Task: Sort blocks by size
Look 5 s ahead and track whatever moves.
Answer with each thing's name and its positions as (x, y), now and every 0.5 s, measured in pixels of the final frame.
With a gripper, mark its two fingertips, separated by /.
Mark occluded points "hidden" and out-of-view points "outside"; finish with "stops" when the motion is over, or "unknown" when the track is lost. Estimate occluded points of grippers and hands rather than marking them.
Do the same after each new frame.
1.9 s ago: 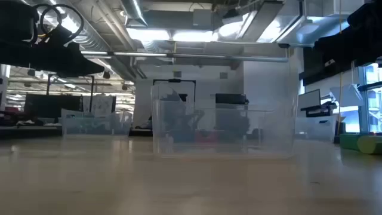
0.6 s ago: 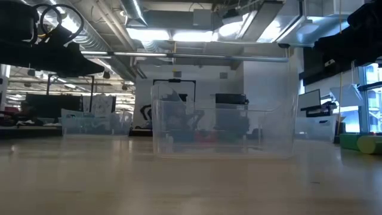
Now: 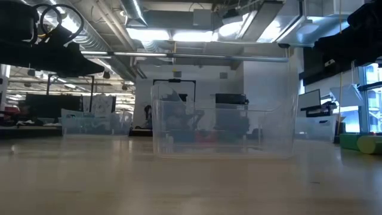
robot's left gripper: (104, 70)/(104, 70) (104, 70)/(104, 70) (104, 70)/(104, 70) (104, 68)/(104, 67) (105, 39)/(105, 38) (100, 10)/(100, 9) (111, 15)/(111, 14) (126, 9)/(126, 8) stops
robot's right gripper: (318, 43)/(316, 45) (318, 43)/(316, 45) (318, 43)/(316, 45) (308, 42)/(307, 44) (300, 41)/(300, 43) (293, 29)/(293, 29) (289, 39)/(289, 40) (334, 79)/(332, 80) (364, 100)/(357, 100) (380, 125)/(358, 121) outside/(365, 141)

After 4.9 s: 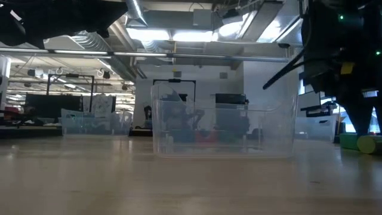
yellow cylinder block: (371, 145) (364, 137) (356, 130) (315, 124) (274, 119) (241, 116) (237, 126) (236, 137) stops
clear plastic bin: (224, 128) (224, 128) (224, 128) (224, 128) (224, 128) (221, 128) (215, 127) stops
robot's right gripper: outside/(365, 137) outside/(373, 151) (361, 132)/(350, 131) (286, 72)/(280, 75) (240, 75)/(235, 77) (234, 126)/(230, 123) (232, 129)/(228, 124) (230, 95)/(226, 95) (274, 51)/(268, 57) (348, 69)/(332, 72) outside

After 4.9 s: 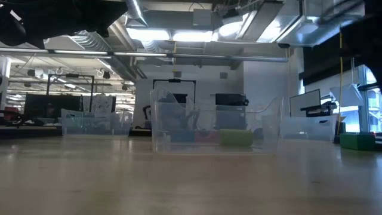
blue cylinder block: hidden hidden hidden hidden (301, 66) (247, 59) (235, 92) (236, 110) (237, 116) (237, 130) (237, 138)
robot's right gripper: outside outside outside outside/(361, 116) (294, 66)/(285, 68) (241, 58)/(238, 61) (230, 102)/(227, 101) (234, 116)/(230, 113) (237, 114)/(231, 111) (261, 68)/(249, 74) (336, 36)/(315, 51)

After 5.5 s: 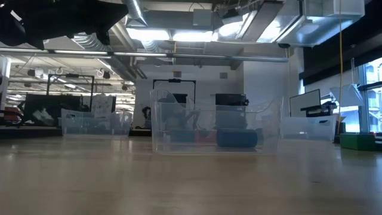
blue cylinder block: hidden hidden hidden hidden hidden hidden (369, 62) (317, 54) (255, 59) (233, 89) (248, 113)
robot's right gripper: outside outside outside outside outside outside outside (311, 62)/(303, 66) (235, 49)/(232, 52) (233, 95)/(229, 96) (248, 120)/(243, 118)

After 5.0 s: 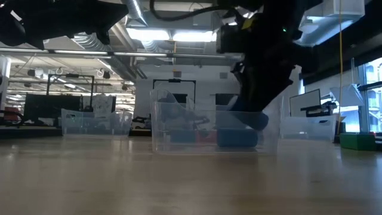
blue cylinder block: (248, 113) (249, 123) (250, 133) (251, 140) stops
robot's right gripper: (248, 120)/(243, 118) (251, 121)/(242, 118) (255, 53)/(244, 62) (364, 26)/(333, 43) outside outside outside outside outside outside outside

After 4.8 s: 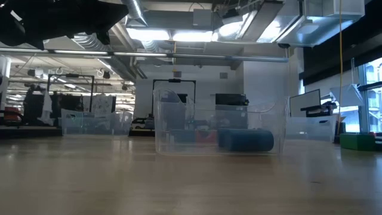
green cylinder block: hidden hidden (377, 49) (303, 44) (232, 55) (210, 87) (200, 117) (195, 131) (193, 136) stops
robot's right gripper: outside outside outside (294, 46)/(287, 53) (221, 57)/(220, 59) (197, 103)/(198, 101) (196, 118)/(198, 114) (195, 119)/(199, 114) (207, 84)/(207, 82) (282, 37)/(270, 49) outside

